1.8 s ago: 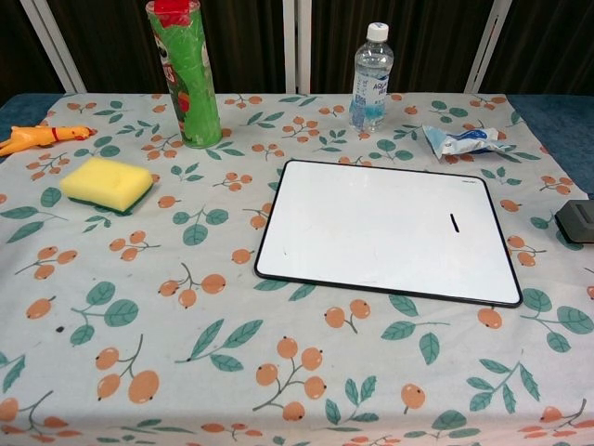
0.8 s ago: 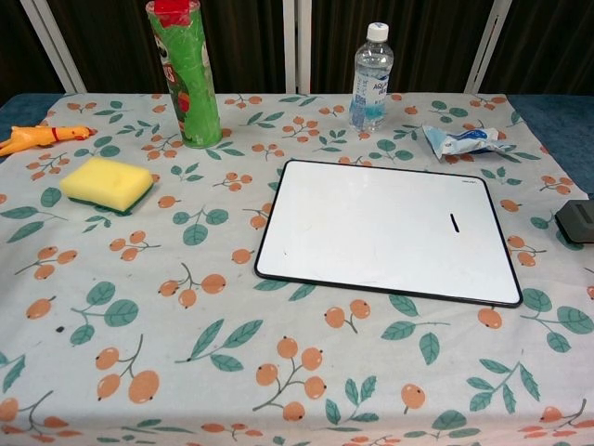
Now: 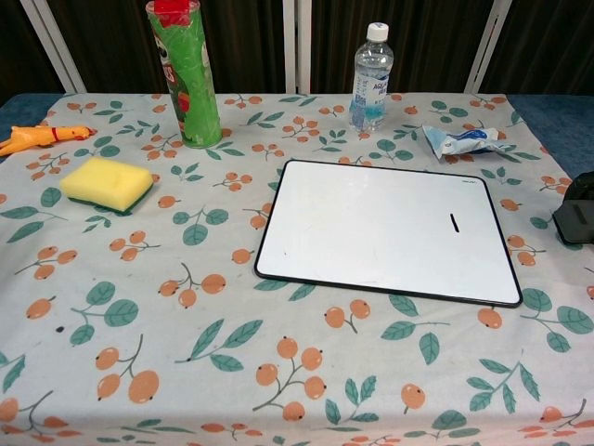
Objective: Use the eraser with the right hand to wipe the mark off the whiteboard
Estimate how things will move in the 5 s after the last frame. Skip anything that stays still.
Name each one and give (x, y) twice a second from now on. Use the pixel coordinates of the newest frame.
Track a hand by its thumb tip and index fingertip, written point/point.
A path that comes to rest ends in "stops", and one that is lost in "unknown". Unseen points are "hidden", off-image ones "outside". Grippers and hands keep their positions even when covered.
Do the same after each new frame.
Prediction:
dark grey whiteboard eraser: (589, 222) (591, 205) (519, 171) (460, 180) (444, 192) (440, 198) (438, 212) (441, 229) (446, 205) (447, 191) (453, 212)
right robot hand: (592, 243)/(567, 201) (590, 228)/(568, 187) (507, 187)/(487, 150) (443, 194)/(425, 159) (427, 207)/(410, 173) (421, 214)/(405, 180) (419, 230)/(401, 194) (424, 248)/(404, 210) (429, 224)/(411, 187) (430, 209)/(414, 174) (437, 231)/(419, 194)

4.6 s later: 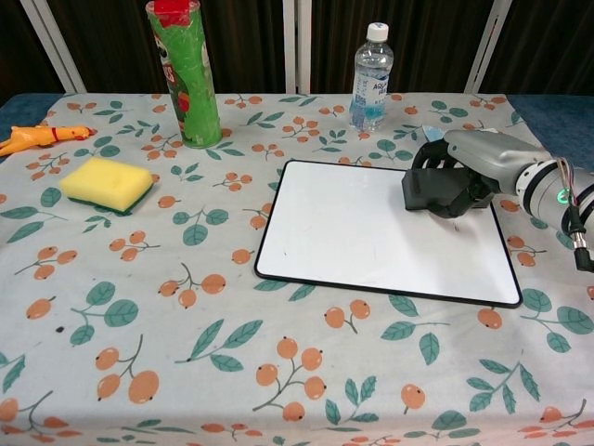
dark grey whiteboard eraser: (447, 190) (454, 217) (465, 218) (466, 208) (461, 191) (457, 201) (461, 228) (510, 220) (578, 212) (592, 244) (592, 242)
right robot hand: (431, 207)/(414, 172) (438, 237)/(420, 199) (449, 239)/(430, 199) (449, 228)/(432, 190) (443, 208)/(429, 174) (439, 219)/(424, 183) (443, 250)/(423, 209) (495, 244)/(474, 199) (571, 237)/(550, 191) (592, 263)/(572, 204) (592, 256)/(573, 177)

